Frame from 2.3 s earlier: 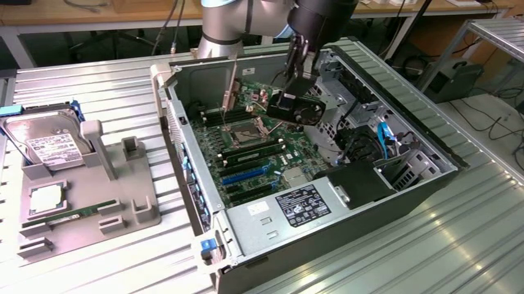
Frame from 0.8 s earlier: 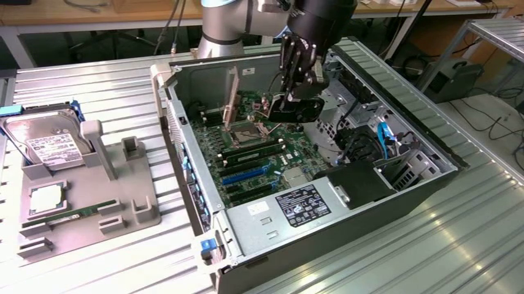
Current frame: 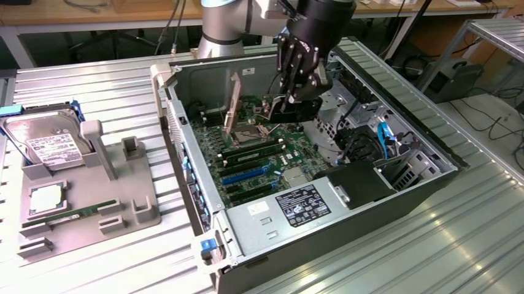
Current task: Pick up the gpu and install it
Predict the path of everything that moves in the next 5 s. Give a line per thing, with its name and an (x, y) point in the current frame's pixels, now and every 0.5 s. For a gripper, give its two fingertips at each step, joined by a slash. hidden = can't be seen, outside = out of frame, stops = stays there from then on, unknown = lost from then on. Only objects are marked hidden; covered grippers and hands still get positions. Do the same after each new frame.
graphics card: (274, 109) (272, 112) (270, 114) (268, 116) (265, 118) (262, 127) (259, 131) (258, 136) (256, 139) (255, 142) (254, 145)
gripper: (284, 102)/(287, 109) (282, 101)/(285, 108) (281, 102)/(285, 109) (276, 105)/(279, 113) (272, 110)/(276, 117) (269, 119)/(272, 127) (267, 124)/(271, 132) (265, 129)/(269, 136) (263, 132)/(267, 140) (261, 136)/(264, 143) (260, 139)/(264, 147)

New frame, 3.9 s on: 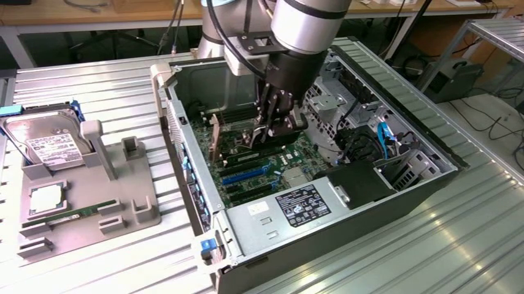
graphics card: (256, 139) (255, 142) (254, 145) (254, 148) (252, 150) (250, 154) (249, 158) (246, 162) stops
gripper: (264, 131)/(267, 139) (261, 135)/(265, 143) (260, 138)/(264, 146) (259, 142)/(263, 150) (258, 146)/(261, 153) (255, 149)/(258, 156) (254, 151)/(257, 158) (251, 156)/(255, 163) stops

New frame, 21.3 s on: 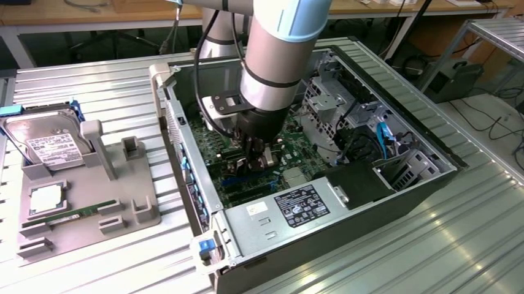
gripper: (245, 163)/(248, 170) (246, 164)/(249, 171) (246, 163)/(249, 171) (246, 165)/(249, 172) (245, 166)/(249, 173) (245, 165)/(248, 172) (244, 164)/(247, 171) (244, 164)/(247, 171) (244, 159)/(249, 170) (246, 150)/(250, 161) (248, 152)/(249, 153)

